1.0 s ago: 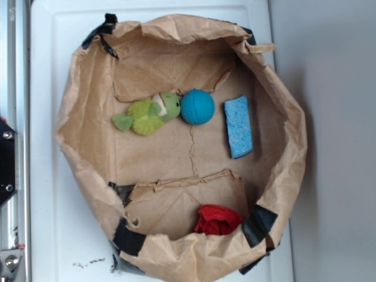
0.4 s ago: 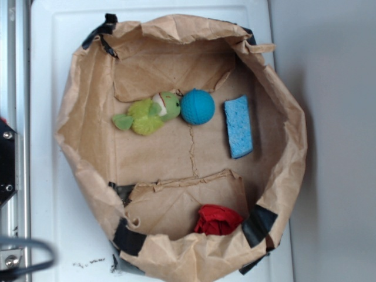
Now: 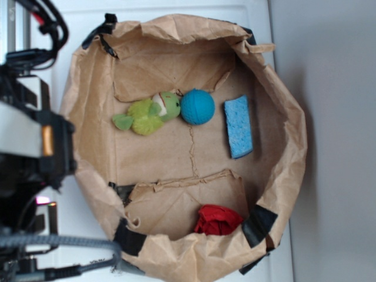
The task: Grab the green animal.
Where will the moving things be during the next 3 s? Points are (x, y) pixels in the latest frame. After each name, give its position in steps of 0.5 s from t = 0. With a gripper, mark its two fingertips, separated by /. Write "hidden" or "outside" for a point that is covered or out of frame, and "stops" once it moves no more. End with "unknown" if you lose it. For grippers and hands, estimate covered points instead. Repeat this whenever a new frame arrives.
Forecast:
robot's right gripper: (44, 140)/(47, 236) (44, 140)/(46, 236) (119, 140)/(128, 222) (172, 125)/(186, 193) (162, 108)/(174, 169) (157, 99)/(166, 154) (151, 107)/(157, 151)

